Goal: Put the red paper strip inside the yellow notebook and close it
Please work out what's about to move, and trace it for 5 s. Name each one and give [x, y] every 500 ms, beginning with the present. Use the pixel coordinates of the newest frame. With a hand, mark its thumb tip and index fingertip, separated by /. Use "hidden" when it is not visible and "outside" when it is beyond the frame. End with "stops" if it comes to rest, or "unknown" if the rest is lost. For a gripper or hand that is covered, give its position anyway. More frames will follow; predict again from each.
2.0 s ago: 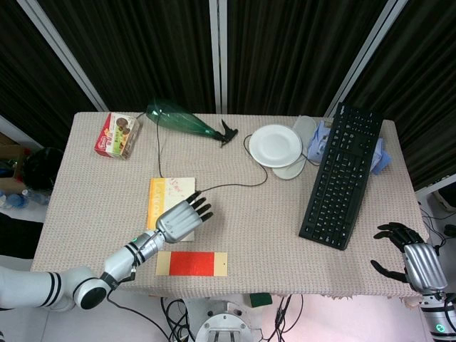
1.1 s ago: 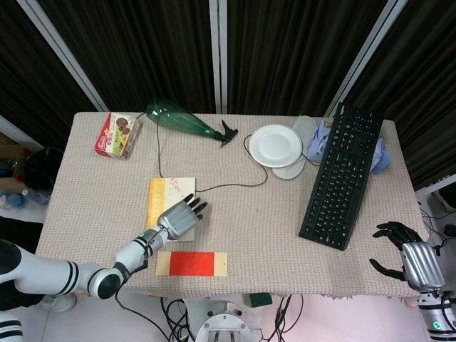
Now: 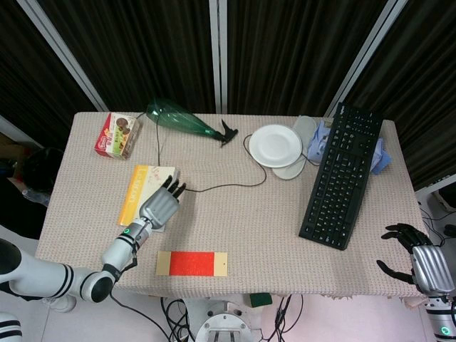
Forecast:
yellow notebook: [147, 198] [148, 197] [156, 199] [185, 202] [189, 202] [175, 200] [160, 197] [156, 198] stops
left robot hand: [172, 204]/[179, 201] [165, 197]/[170, 189] [167, 194]/[174, 185] [193, 194]/[202, 185] [185, 188]/[192, 177] [144, 190]/[151, 174] [124, 206]/[137, 170] [106, 219]/[114, 186] [135, 238]/[144, 209] [173, 264]/[183, 234] [180, 277]/[192, 246]
right robot hand: [377, 261]/[381, 237] [377, 261]/[381, 237] [377, 260]/[381, 237] [380, 260]/[385, 237] [379, 258]/[383, 234] [375, 256]/[378, 233] [371, 254]/[374, 231] [370, 253]/[373, 230] [369, 252]/[372, 229] [368, 250]/[370, 227] [366, 250]/[368, 227]

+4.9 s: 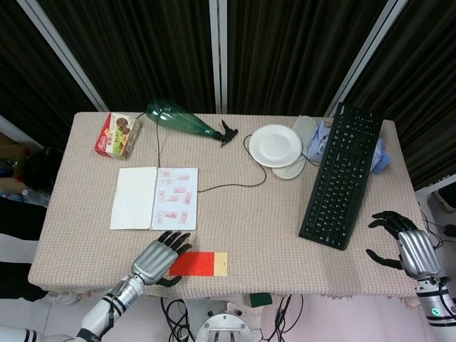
red paper strip with tan ends: [192, 264] [192, 264] [192, 264] [189, 265] [186, 252] [179, 222] [182, 202] [181, 198] [177, 195] stops
left robot hand: [181, 276]/[192, 246] [175, 277]/[191, 248] [180, 277]/[191, 249] [176, 275]/[188, 249] [173, 261]/[183, 236] [167, 234]/[175, 207] [169, 212]/[180, 188] [167, 202]/[183, 183] [159, 197]/[178, 174] [174, 190]/[185, 174] [193, 189]/[196, 180]
right robot hand: [366, 249]/[368, 227] [367, 251]/[368, 227] [368, 251]/[370, 227] [368, 251]/[370, 227] [369, 251]/[370, 228] [370, 252]/[372, 228] [373, 255]/[376, 232] stops

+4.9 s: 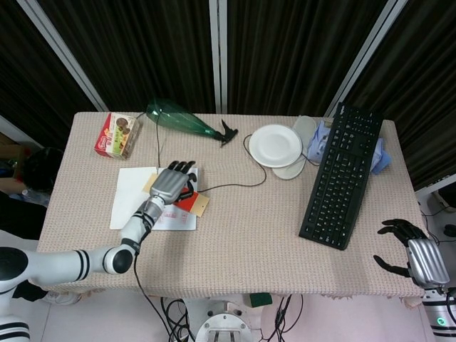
red paper strip with tan ends: [176, 194] [176, 195] [175, 196] [172, 201] [169, 204] [169, 204] [156, 205] stops
left robot hand: [192, 187]/[195, 179] [197, 194]/[200, 186] [200, 201]/[203, 192] [196, 211]/[199, 203] [190, 214]/[194, 207] [183, 208]/[187, 201] [168, 210]/[171, 204] [145, 198]/[148, 190] [132, 192]/[135, 185] [140, 191]/[142, 184] [157, 189]/[159, 182]

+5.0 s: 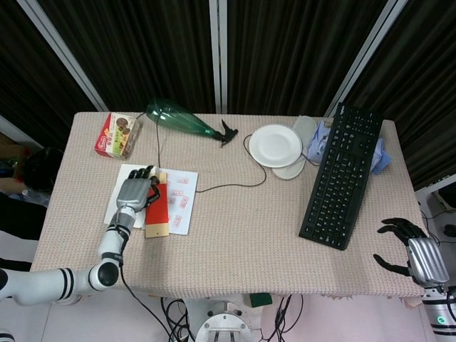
left robot hand: [157, 189]/[159, 182] [150, 190]/[152, 183] [162, 191]/[163, 184] [158, 188]/[161, 180] [146, 190]/[148, 183] [152, 190]/[153, 184] [162, 190]/[164, 183] [173, 210]/[173, 191] [174, 232]/[185, 204] [168, 241]/[185, 211] [161, 239]/[177, 209]

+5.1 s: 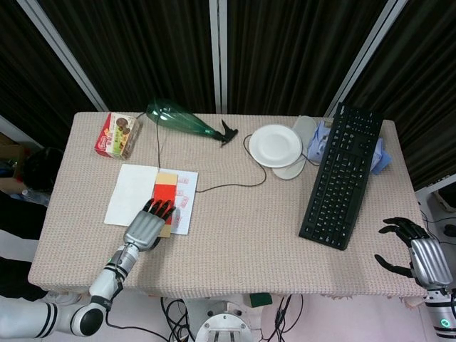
red paper strip with tan ends: [163, 205] [162, 202] [162, 200] [162, 200] [162, 200] [162, 200] [162, 200] [157, 200] stops
left robot hand: [160, 238]/[175, 208] [156, 234]/[170, 203] [154, 232]/[167, 200] [157, 235]/[169, 203] [168, 216]/[178, 199] [178, 210]/[185, 195] [176, 212]/[182, 197] [168, 211]/[174, 196] [166, 209]/[171, 195] [153, 215]/[158, 194] [130, 225]/[135, 193]
right robot hand: [375, 255]/[378, 232] [375, 255]/[379, 232] [376, 255]/[380, 232] [376, 255]/[380, 232] [378, 255]/[382, 232] [378, 255]/[383, 232] [378, 254]/[383, 232] [378, 254]/[382, 232] [378, 254]/[382, 232] [378, 253]/[383, 230] [380, 249]/[385, 224]

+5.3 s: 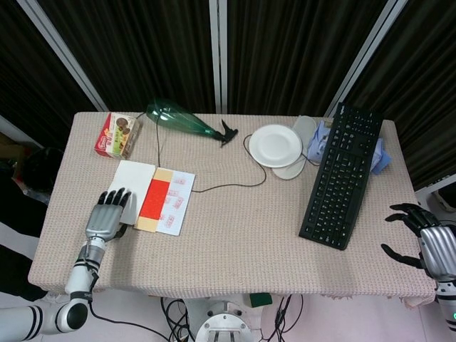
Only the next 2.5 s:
yellow notebook: [148, 197] [150, 197] [158, 194] [177, 198] [185, 201] [185, 202]
red paper strip with tan ends: [155, 199] [155, 199] [165, 198] [171, 202] hidden hidden
left robot hand: [126, 224]/[130, 192] [126, 223]/[130, 185] [145, 222]/[155, 181] [164, 220]/[178, 179] [177, 215]/[191, 178] [177, 216]/[189, 177]
right robot hand: [381, 245]/[385, 220] [383, 247]/[387, 222] [384, 249]/[389, 224] [387, 250]/[392, 226] [389, 252]/[394, 228] [390, 254]/[395, 229]

